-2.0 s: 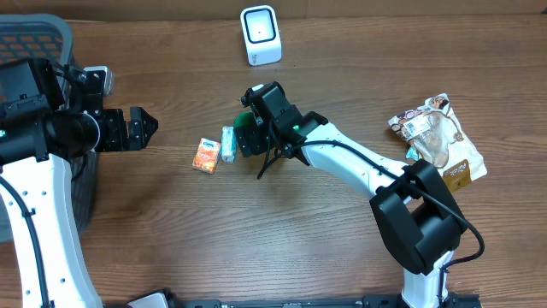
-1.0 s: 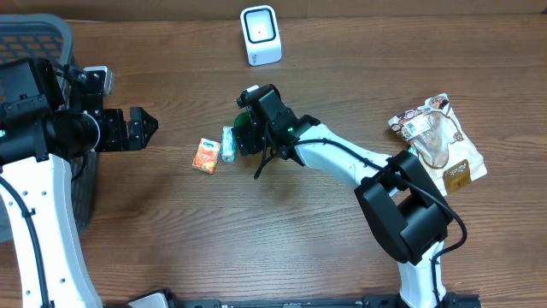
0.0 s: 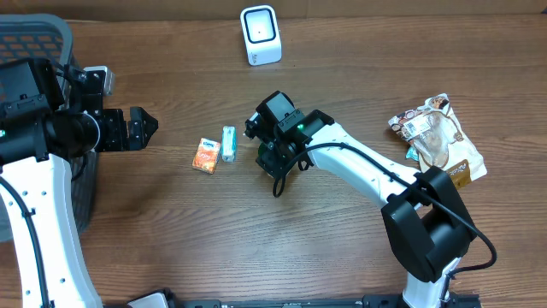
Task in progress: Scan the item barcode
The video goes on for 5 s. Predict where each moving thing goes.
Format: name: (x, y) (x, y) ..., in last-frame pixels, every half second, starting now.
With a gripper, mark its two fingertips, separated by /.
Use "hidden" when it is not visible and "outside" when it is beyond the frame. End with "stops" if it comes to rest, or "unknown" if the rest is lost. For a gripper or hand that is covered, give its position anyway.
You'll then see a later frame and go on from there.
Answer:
jar with green lid: (270, 156) (267, 155) (267, 164) (268, 165) (268, 165) (268, 165) (268, 166) (271, 168) (273, 171) (275, 149) (290, 95)
robot's right gripper: (268, 168)/(283, 148) (265, 167)/(276, 142) (263, 183)/(266, 150) (240, 156)/(271, 134) (251, 140)/(292, 133) (250, 154)/(284, 149) (252, 160)/(287, 159) (259, 167)/(284, 161) (267, 173)/(287, 159) (253, 150)/(274, 140) (304, 77)/(309, 86)

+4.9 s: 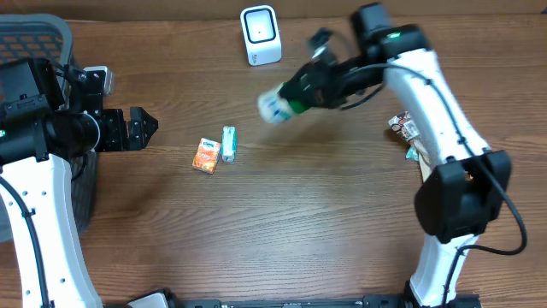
jar with green lid: (283, 103) (309, 73) (295, 83) hidden hidden (267, 3) (254, 5) (258, 12) (269, 45) (328, 107) (375, 148)
robot's right gripper: (288, 92)/(298, 97) (316, 66)/(314, 75) (299, 85)/(304, 83) (269, 78)/(291, 65) (258, 17)/outside (265, 19)/outside (255, 24)/(267, 2) (255, 44)/(268, 23) (269, 49)/(296, 36) (335, 124)/(361, 123) (368, 140)/(393, 145)

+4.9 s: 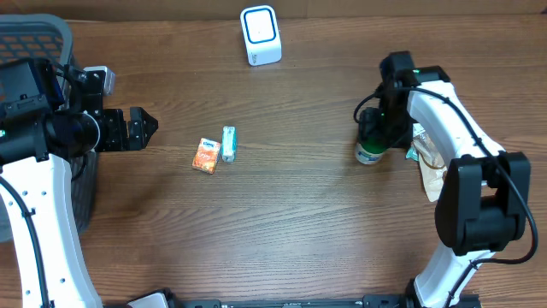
jar with green lid: (371, 149) (389, 146) (397, 145) stops
teal tissue pack: (228, 144) (228, 144) (228, 144) (228, 144) (233, 144) (242, 145) (244, 143) (244, 144) (254, 123) (267, 98) (284, 77)
robot's right gripper: (362, 141)/(387, 144) (381, 137)/(416, 146) (364, 85)/(403, 97) (258, 103)/(288, 104) (214, 140)/(242, 136) (249, 142)/(275, 141) (246, 137)/(270, 141) (246, 150)/(259, 153) (251, 155)/(252, 155) (272, 105)/(272, 105) (296, 89)/(296, 89)

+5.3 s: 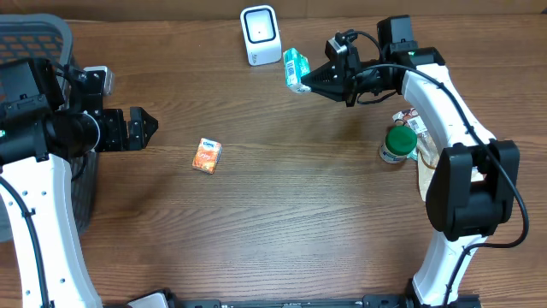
teal tissue pack: (297, 70) (284, 95) (269, 18) hidden (264, 9) (264, 14) (260, 35) (336, 51) (430, 86) (432, 122) (432, 125)
robot's right gripper: (304, 85)/(304, 85) (290, 105)/(290, 106) (283, 32)/(283, 32) outside (272, 18)/(272, 18) (270, 22)/(270, 22) (257, 58)/(257, 58) (351, 68)/(351, 68) (441, 96)/(442, 96) (426, 115)/(441, 127) (363, 75)/(380, 85)

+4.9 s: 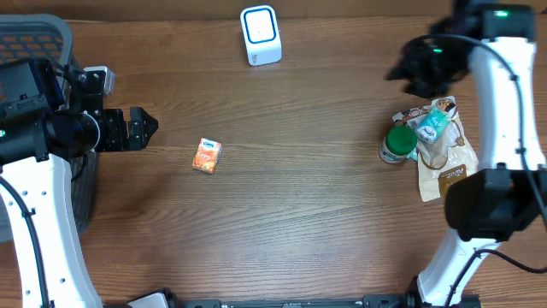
orange tissue pack: (207, 156) (207, 156) (207, 156) (207, 156) (207, 156) hidden (273, 146) (273, 146) (273, 146) (273, 146) (275, 152)
robot's right gripper: (385, 79)/(400, 89) (250, 106)/(269, 109) (202, 137)/(221, 134) (199, 141)/(214, 133) (186, 154)/(200, 145) (186, 173)/(200, 165) (238, 164)/(251, 162) (271, 141)/(286, 141) (278, 148)/(288, 150) (279, 151)/(284, 152) (276, 156)/(276, 156)

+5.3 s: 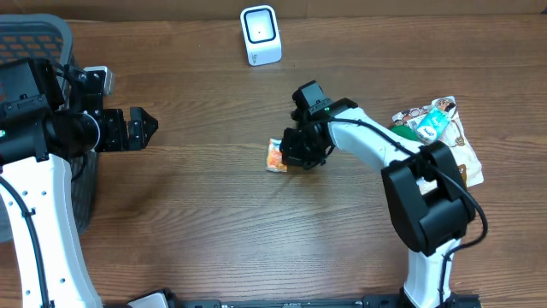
orange tissue pack: (277, 156) hidden hidden (288, 160) hidden hidden hidden (297, 164) (275, 167) (265, 169) (269, 169)
robot's right gripper: (288, 162)/(288, 162) (306, 151)/(306, 151) (312, 156)/(314, 155) (269, 183)/(288, 166) (273, 178)/(292, 165) (290, 166)/(304, 158) (308, 160)/(309, 160) (271, 159)/(271, 159) (247, 171)/(247, 171) (273, 174)/(281, 175) (288, 157)/(308, 160)

